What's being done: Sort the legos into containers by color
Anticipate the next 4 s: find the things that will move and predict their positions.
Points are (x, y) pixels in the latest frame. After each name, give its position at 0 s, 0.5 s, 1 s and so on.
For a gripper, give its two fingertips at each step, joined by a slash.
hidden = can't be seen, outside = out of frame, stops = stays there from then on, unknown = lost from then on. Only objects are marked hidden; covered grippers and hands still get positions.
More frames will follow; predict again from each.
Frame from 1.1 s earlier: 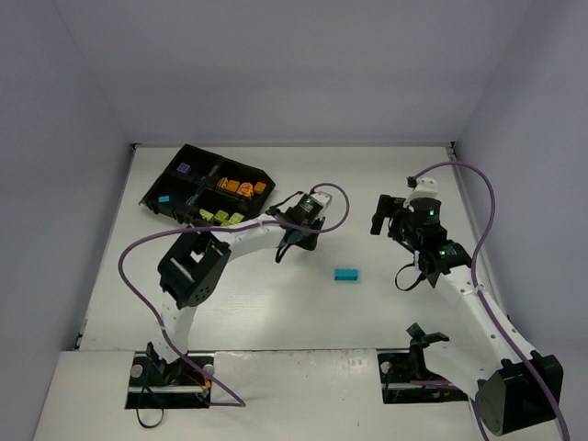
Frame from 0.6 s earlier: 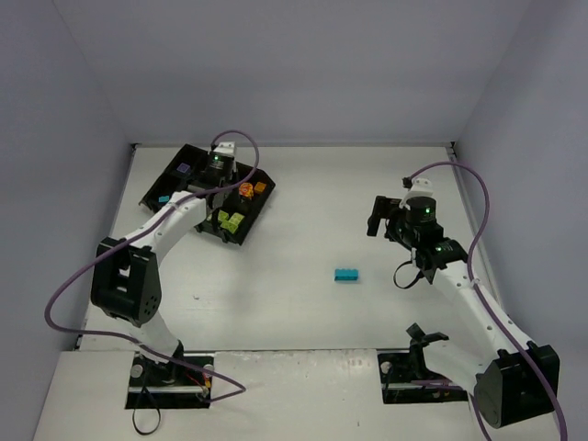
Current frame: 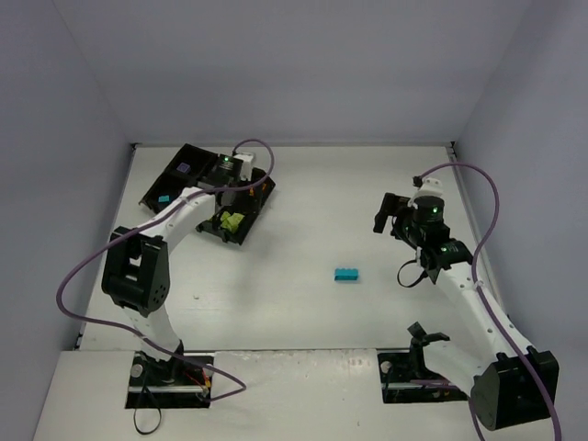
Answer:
long teal lego brick: (346, 275) (346, 275) (346, 273) (307, 242) (197, 174) (175, 199) stops
robot's left gripper: (240, 209)/(261, 212) (339, 252)/(348, 271) (346, 266)/(350, 276) (317, 238)/(320, 241) (195, 178)/(199, 177) (175, 194)/(180, 192) (162, 186)/(184, 178) (132, 162)/(160, 153) (104, 219)/(138, 206)
robot's right gripper: (377, 217)/(408, 223) (405, 226)/(433, 241) (402, 229)/(430, 246) (399, 229)/(426, 245) (379, 227)/(407, 236) (372, 227)/(401, 234) (372, 218)/(401, 224) (389, 173)/(423, 180) (392, 183)/(429, 189)

